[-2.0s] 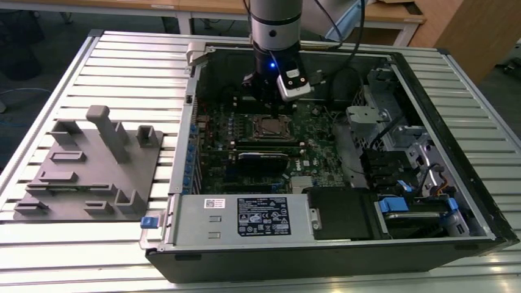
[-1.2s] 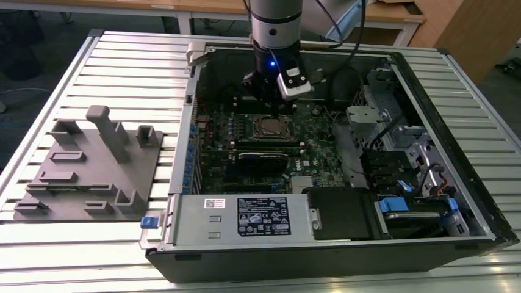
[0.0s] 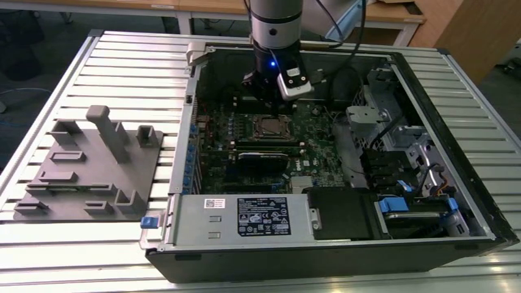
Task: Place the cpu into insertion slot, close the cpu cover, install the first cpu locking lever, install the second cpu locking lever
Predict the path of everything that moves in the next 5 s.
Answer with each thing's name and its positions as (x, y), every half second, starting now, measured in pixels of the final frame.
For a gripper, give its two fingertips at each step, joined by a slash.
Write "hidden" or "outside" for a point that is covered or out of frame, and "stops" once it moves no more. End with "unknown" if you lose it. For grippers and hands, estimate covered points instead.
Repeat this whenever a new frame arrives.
gripper: (275, 119)/(275, 119) (276, 121)/(275, 121) (276, 123)/(276, 123) (276, 126)/(276, 126) (277, 129)/(277, 129) (277, 130)/(277, 130) (275, 130)/(275, 130) (273, 131)/(272, 131) stops

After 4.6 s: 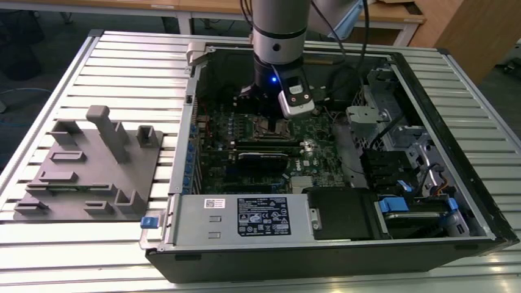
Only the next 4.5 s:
gripper: (272, 133)/(272, 133) (272, 134)/(272, 134) (271, 135)/(271, 135) (269, 137)/(269, 137) (266, 138)/(266, 138) (265, 139)/(265, 139) (265, 139)/(265, 139) (263, 140)/(263, 140) (261, 141)/(261, 141) (260, 143)/(260, 143)

